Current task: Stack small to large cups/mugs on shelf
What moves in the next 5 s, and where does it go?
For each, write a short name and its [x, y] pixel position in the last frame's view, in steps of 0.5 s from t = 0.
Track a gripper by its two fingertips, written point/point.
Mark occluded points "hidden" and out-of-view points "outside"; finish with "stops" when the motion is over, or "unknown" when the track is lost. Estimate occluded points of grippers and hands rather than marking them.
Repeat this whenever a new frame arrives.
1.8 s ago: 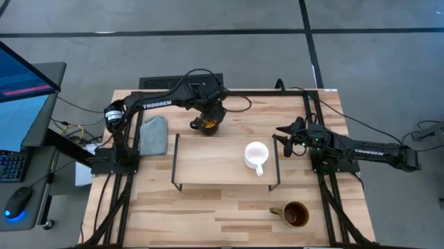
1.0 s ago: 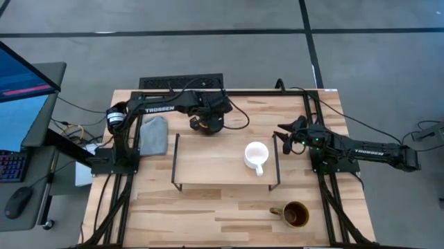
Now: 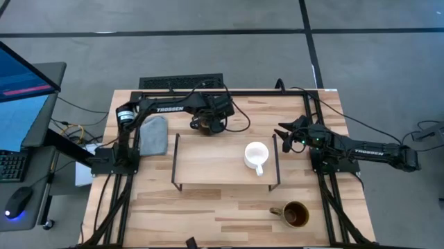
black mug with yellow interior: [207, 125] [207, 125] [207, 124] [208, 124] [208, 124] [208, 124] [219, 113] [220, 116] [221, 119] [221, 125] [219, 136]
robot's left gripper: [220, 117]/[215, 119] [218, 116]/[216, 117] [221, 114]/[218, 116] [220, 115]/[219, 116] [219, 116]/[219, 116] [218, 114]/[218, 114] [223, 102]/[223, 102] [218, 86]/[218, 86] [212, 86]/[212, 86] [217, 110]/[217, 110] [213, 120]/[213, 120]

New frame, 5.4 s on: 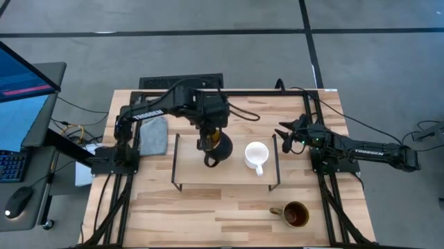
black mug with yellow interior: [218, 147] [222, 154] [223, 155] [223, 155] [223, 154] [223, 154] [225, 154] stops
robot's left gripper: [215, 131]/[215, 131] [217, 140]/[217, 140] [218, 141]/[218, 142] [218, 140]/[218, 141] [219, 140]/[219, 141] [219, 140]/[219, 142] [219, 140]/[219, 143] [219, 140]/[219, 145] stops

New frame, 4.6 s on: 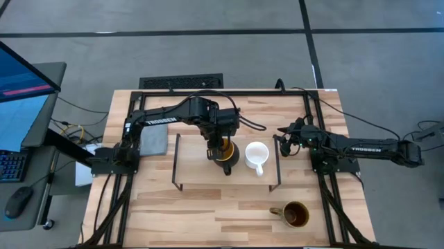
robot's left gripper: [219, 141]/[220, 145] [219, 139]/[220, 147] [219, 139]/[220, 147] [222, 139]/[222, 147] [227, 138]/[225, 146] [230, 138]/[228, 146] [233, 139]/[231, 147] stops

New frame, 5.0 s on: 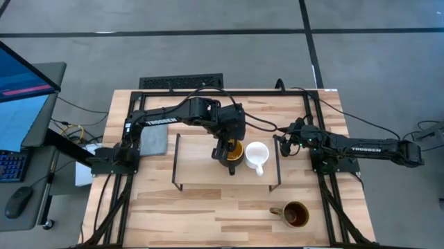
robot's left gripper: [236, 139]/[234, 147] [236, 137]/[233, 150] [235, 137]/[232, 150] [230, 123]/[227, 138] [211, 115]/[206, 133] [199, 124]/[195, 140] [186, 135]/[184, 149] [178, 137]/[176, 151] stops
robot's right gripper: [273, 136]/[277, 129] [273, 136]/[277, 129] [273, 136]/[277, 129] [273, 135]/[277, 129] [273, 136]/[277, 129] [272, 140]/[275, 133] [272, 141]/[275, 135] [275, 143]/[277, 136] [281, 147]/[284, 144] [288, 163]/[288, 161] [294, 185]/[294, 180]

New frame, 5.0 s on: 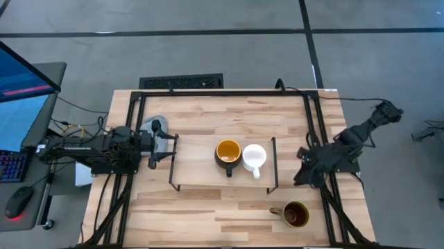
brown mug: [294, 214] [294, 214] [294, 215] [293, 217] [292, 214] [291, 211] [291, 211] [291, 210] [295, 198] [299, 187] [303, 172]
robot's right gripper: [294, 185]/[294, 180] [297, 204]/[297, 196] [295, 208]/[296, 200] [293, 212]/[293, 204] [294, 205]/[296, 198] [295, 206]/[297, 199] [294, 204]/[296, 199] [295, 202]/[295, 201] [298, 198]/[298, 197] [301, 190]/[301, 189] [310, 167]/[310, 166]

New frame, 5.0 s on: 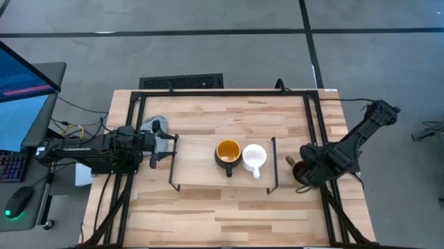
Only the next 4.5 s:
brown mug: [303, 172] [296, 153] [285, 136] [271, 116] [251, 104] [232, 108] [220, 114] [216, 121] [220, 122] [219, 125]
robot's right gripper: [310, 167]/[310, 166] [303, 148]/[304, 147] [294, 133]/[294, 132] [281, 113]/[282, 113] [259, 100]/[260, 100] [239, 102]/[239, 101] [224, 105]/[225, 105] [222, 114]/[222, 113] [226, 116]/[226, 115] [225, 118]/[226, 117]

